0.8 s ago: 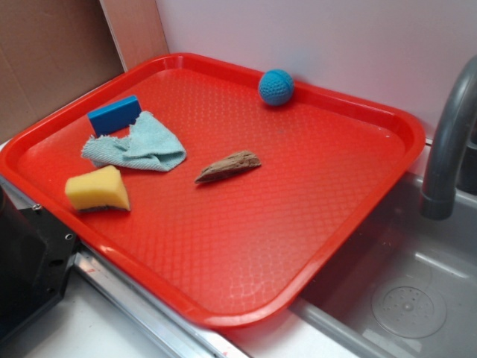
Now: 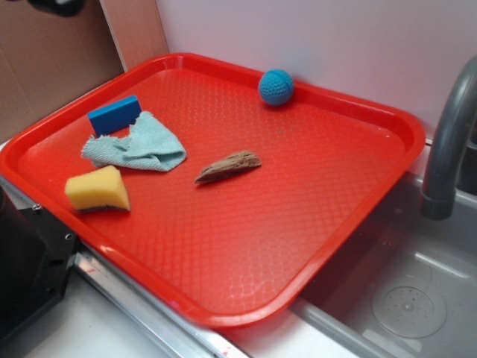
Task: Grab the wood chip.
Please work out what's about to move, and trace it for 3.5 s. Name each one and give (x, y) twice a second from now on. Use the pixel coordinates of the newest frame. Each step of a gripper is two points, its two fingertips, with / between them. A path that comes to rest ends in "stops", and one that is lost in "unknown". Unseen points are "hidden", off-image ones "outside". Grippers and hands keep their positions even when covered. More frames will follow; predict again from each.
brown wood chip: (230, 166) (230, 166) (230, 166) (230, 166) (230, 166) (235, 171) (232, 136) (227, 98)
robot's right gripper: outside/(66, 8) (123, 21)/(163, 37) (197, 75)/(236, 89) (227, 126)/(262, 149) (219, 159)/(252, 187) (225, 163)/(253, 186) (227, 165)/(246, 181) (214, 87)/(239, 98)

